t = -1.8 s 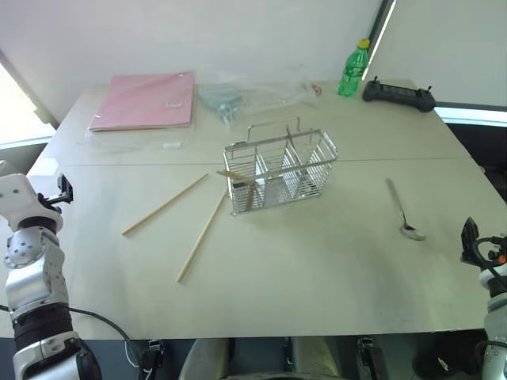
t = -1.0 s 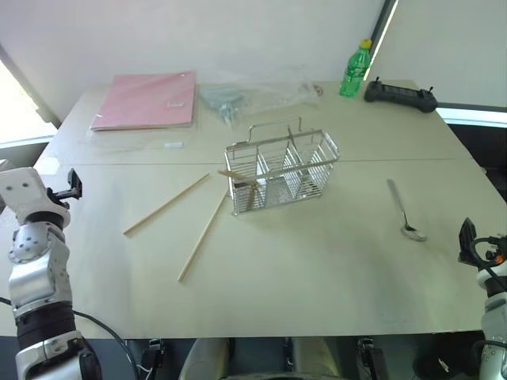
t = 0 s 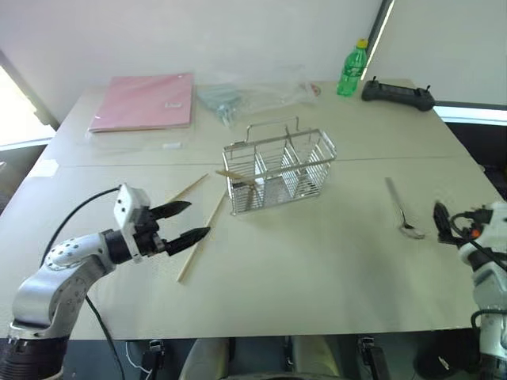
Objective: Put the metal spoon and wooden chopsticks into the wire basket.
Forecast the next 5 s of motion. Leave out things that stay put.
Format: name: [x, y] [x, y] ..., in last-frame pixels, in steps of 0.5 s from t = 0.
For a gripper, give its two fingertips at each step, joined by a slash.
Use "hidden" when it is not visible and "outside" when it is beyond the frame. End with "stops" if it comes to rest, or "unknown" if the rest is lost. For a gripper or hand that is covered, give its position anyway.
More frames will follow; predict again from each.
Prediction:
metal spoon: [403, 211] [403, 211] [403, 211] [403, 211] [403, 211] [401, 211] [400, 161] [363, 99] [321, 89] [304, 130] [300, 153]
left gripper: [192, 203]/[211, 229] [211, 200]/[228, 228] [209, 200]/[228, 227] [210, 202]/[228, 228] [213, 210]/[228, 239] [214, 215]/[227, 250] [216, 203]/[230, 237] [216, 194]/[231, 226] [215, 192]/[231, 224] [213, 190]/[230, 222] [211, 185]/[229, 217]
right gripper: [436, 203]/[439, 202] [387, 205]/[389, 203] [388, 209]/[389, 207] [384, 213]/[386, 211] [381, 213]/[382, 211] [388, 210]/[390, 208] [395, 164]/[397, 161] [358, 104]/[362, 101] [316, 94]/[321, 92] [295, 104]/[318, 97] [310, 92]/[344, 85]

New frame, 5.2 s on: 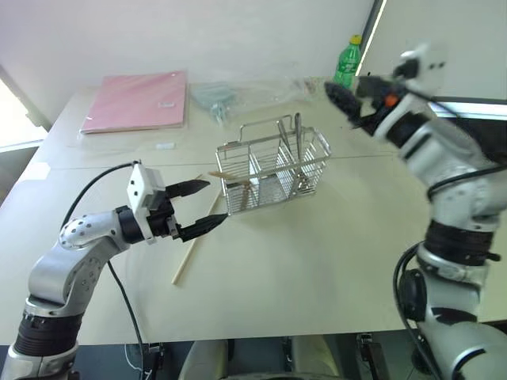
wooden chopstick: [166, 204] [166, 204] [166, 204] [166, 204] [166, 204] [166, 202] [167, 199] [188, 105] [224, 64] [249, 88] [259, 132]
left gripper: [211, 183]/[228, 214] [205, 179]/[223, 209] [186, 169]/[206, 196] [158, 172]/[180, 193] [186, 169]/[202, 193] [191, 173]/[201, 187] [196, 177]/[200, 181] [190, 67]/[195, 68] [219, 5]/[225, 6] [254, 31]/[262, 34] [239, 39]/[267, 49]
right gripper: [325, 82]/[358, 77] [362, 149]/[389, 131] [337, 238]/[359, 207] [320, 268]/[338, 230] [318, 260]/[337, 222] [319, 260]/[339, 223] [321, 260]/[342, 224] [321, 258]/[343, 223] [322, 254]/[345, 220] [324, 248]/[349, 215] [325, 244]/[350, 212]

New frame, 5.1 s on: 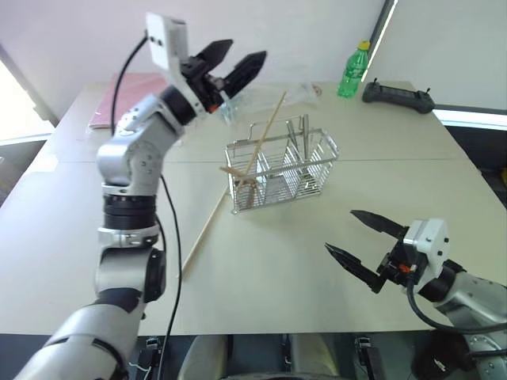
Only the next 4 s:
wooden chopstick: [203, 235] [203, 235] [203, 235] [196, 230] [184, 220] [166, 196] [208, 119] [243, 72] [248, 146]
left gripper: [233, 40]/[266, 51] [207, 100]/[235, 113] [202, 172]/[225, 188] [201, 183]/[217, 197] [196, 179]/[206, 186] [174, 155]/[179, 158] [207, 69]/[213, 70] [233, 4]/[245, 5] [235, 24]/[269, 31]
right gripper: [325, 243]/[350, 211] [324, 242]/[349, 211] [322, 242]/[348, 210] [322, 244]/[348, 212] [321, 247]/[346, 215] [321, 255]/[344, 221] [321, 256]/[343, 223] [321, 257]/[344, 223] [325, 253]/[347, 219]

